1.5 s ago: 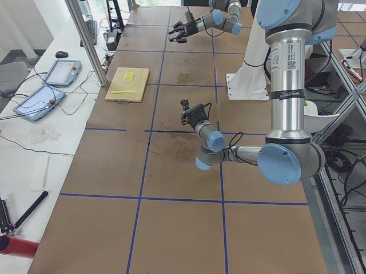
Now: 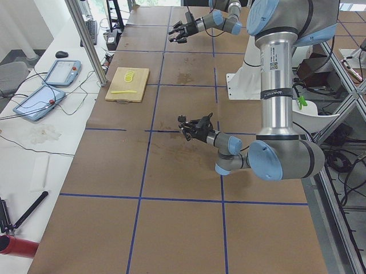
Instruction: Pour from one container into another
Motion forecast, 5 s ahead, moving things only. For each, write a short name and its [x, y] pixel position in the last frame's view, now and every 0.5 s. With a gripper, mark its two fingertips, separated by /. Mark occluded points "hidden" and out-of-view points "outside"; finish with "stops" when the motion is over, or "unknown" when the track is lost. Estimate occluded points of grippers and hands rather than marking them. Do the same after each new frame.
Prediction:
small metal jigger: [182, 123] [183, 124] [184, 126] [185, 127] [186, 127] stops
robot's left gripper: [179, 127]/[181, 125] [179, 131]/[181, 128] [181, 132]/[183, 130] [183, 130]/[185, 128] stops

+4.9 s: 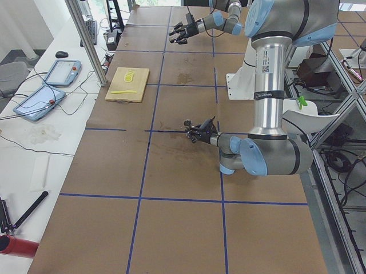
robot's left gripper: [186, 130]/[188, 128] [186, 130]/[188, 128] [186, 130]/[188, 128] [186, 131]/[188, 129] [186, 132]/[188, 129] [185, 134]/[190, 128] [184, 134]/[191, 126] [184, 131]/[193, 120] [182, 124]/[191, 113] [178, 117]/[189, 108] [160, 123]/[174, 117]

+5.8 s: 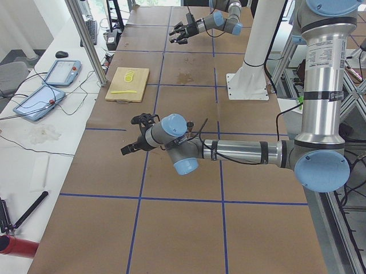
clear glass cup: [173, 34] [173, 34] [173, 34] [174, 34] [174, 34] [175, 34] [178, 36] [182, 40] [186, 43] [188, 46] [189, 47]
robot's left gripper: [124, 153]/[141, 147] [107, 177]/[124, 167] [109, 203]/[123, 189] [147, 209]/[153, 188] [156, 201]/[159, 180] [155, 200]/[159, 179] [155, 199]/[159, 178] [153, 198]/[158, 177] stops
robot's right gripper: [170, 41]/[168, 35] [170, 42]/[168, 35] [170, 41]/[168, 35] [170, 41]/[168, 35] [170, 40]/[169, 34] [172, 39]/[171, 34] [175, 38]/[174, 34] [178, 41]/[178, 37] [182, 47]/[182, 44] [185, 50]/[185, 47] [186, 52]/[186, 48]

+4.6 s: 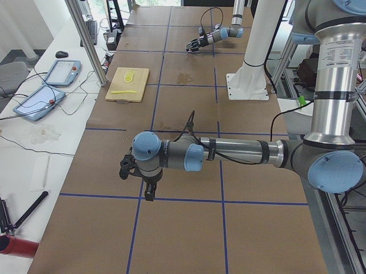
robot's right gripper: [186, 51]/[185, 47] [186, 52]/[186, 48] [187, 53]/[187, 46] [187, 50]/[187, 43] [186, 44]/[185, 37] [178, 38]/[177, 32] [171, 30]/[170, 23] [175, 10]/[173, 4] [184, 4]/outside [189, 5]/[189, 0] [189, 5]/[190, 1]

